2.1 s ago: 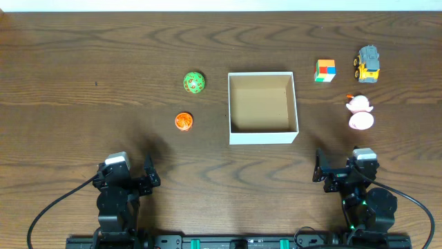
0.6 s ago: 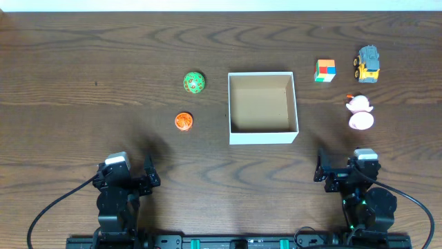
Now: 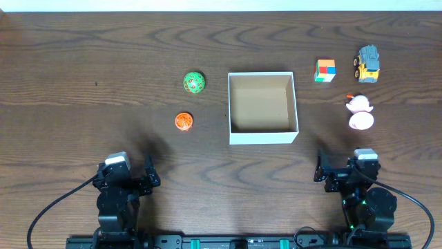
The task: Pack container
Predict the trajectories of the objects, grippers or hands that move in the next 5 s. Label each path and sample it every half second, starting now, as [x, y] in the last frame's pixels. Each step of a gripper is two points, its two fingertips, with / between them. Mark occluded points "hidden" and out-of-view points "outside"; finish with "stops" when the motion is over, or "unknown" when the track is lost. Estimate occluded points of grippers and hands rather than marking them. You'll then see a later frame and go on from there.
robot's right gripper: [320, 149]/[356, 148] [320, 149]/[356, 148] [323, 144]/[359, 144] [313, 142]/[349, 133] [314, 118]/[349, 111] [326, 99]/[363, 100] [337, 80]/[375, 85] [344, 85]/[379, 92] [342, 94]/[377, 98] [342, 94]/[377, 95] [342, 93]/[377, 94]

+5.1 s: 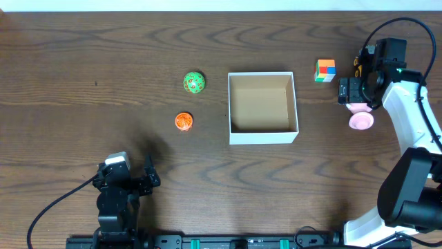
robot's right gripper: [342, 93]/[377, 93] [340, 109]/[374, 107] [340, 109]/[375, 107] [349, 107]/[383, 107] [342, 102]/[374, 102] [340, 109]/[371, 109] [348, 111]/[381, 113] [347, 112]/[379, 114] [345, 110]/[376, 112] stops

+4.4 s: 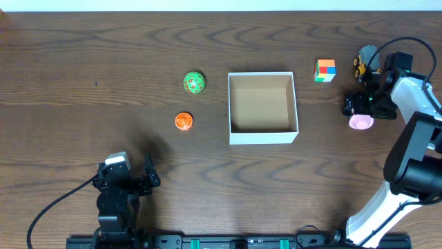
pink duck toy with hat: [360, 113] [360, 113] [360, 113] [360, 112] [360, 110] [360, 108] [360, 109] [360, 109] [356, 107] [348, 100] [352, 100]
robot's right gripper: [343, 112]/[374, 114] [343, 112]/[373, 114] [346, 113]/[371, 115] [354, 102]/[373, 104] [349, 106]/[373, 108] [348, 106]/[374, 109] [345, 110]/[371, 113] [349, 109]/[368, 111] [348, 109]/[359, 110] [347, 81]/[351, 81] [345, 65]/[364, 65]

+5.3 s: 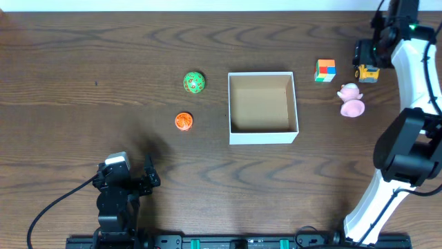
robot's right gripper: [357, 57]/[385, 59] [361, 45]/[392, 47] [354, 38]/[387, 40] [347, 52]/[379, 54] [359, 56]/[391, 59] [353, 65]/[384, 67] [356, 62]/[382, 63] [361, 56]/[382, 57] [361, 57]/[381, 57] stops

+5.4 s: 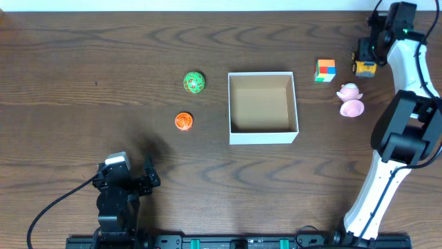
yellow and grey toy truck: [365, 59] [330, 55] [295, 51] [258, 72] [255, 80] [254, 90] [253, 90] [256, 93] [254, 94] [250, 99] [256, 109]
robot's right gripper: [359, 51]/[374, 50] [346, 29]/[362, 27] [285, 37]/[301, 31] [240, 68]/[253, 58] [243, 79]/[252, 65] [244, 96]/[248, 82] [243, 94]/[245, 80] [249, 96]/[251, 82] [247, 99]/[248, 85] [244, 97]/[246, 82] [244, 98]/[246, 81]

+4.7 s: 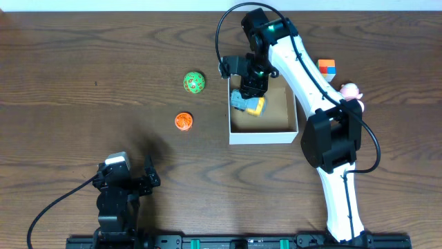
robot's right gripper: [244, 98]/[246, 81] [243, 98]/[246, 80] [231, 68]/[247, 41] [282, 43]/[319, 26] [307, 39]/[345, 32] [307, 56]/[339, 58] [304, 58]/[335, 59] [308, 65]/[338, 65] [306, 69]/[336, 69] [310, 69]/[332, 69] [313, 69]/[329, 69]

